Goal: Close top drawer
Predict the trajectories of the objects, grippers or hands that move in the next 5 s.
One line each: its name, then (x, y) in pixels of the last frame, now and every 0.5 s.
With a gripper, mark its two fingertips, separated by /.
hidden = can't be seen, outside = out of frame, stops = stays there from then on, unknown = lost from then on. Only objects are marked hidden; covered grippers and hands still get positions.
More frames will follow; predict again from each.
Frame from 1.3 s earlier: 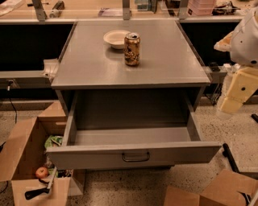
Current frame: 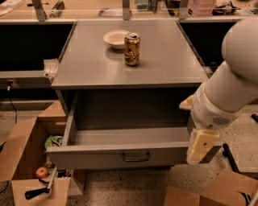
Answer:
gray top drawer: (133, 131) (133, 131) (133, 131) (133, 130) (132, 128) (132, 128) (132, 127) (132, 123) (131, 120) stops
white robot gripper with yellow fingers: (180, 106)/(192, 162) (177, 131)/(185, 167) (174, 156)/(177, 173) (171, 170)/(172, 174) (169, 162)/(170, 165) (169, 162)/(170, 165) (169, 162)/(170, 165) (171, 145)/(173, 184) (171, 140)/(174, 190) (166, 142)/(168, 169) (164, 142)/(164, 146)

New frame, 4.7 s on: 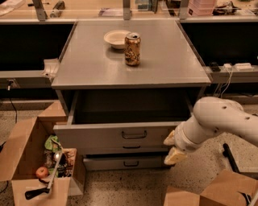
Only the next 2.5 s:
gray top drawer: (131, 120) (131, 119) (131, 116) (131, 116) (131, 113) (130, 110)
white robot gripper with yellow fingers: (164, 142)/(166, 163) (164, 140)/(164, 144) (164, 135)/(164, 139) (163, 136)/(164, 139) (164, 126)/(167, 149) (164, 115)/(169, 159)

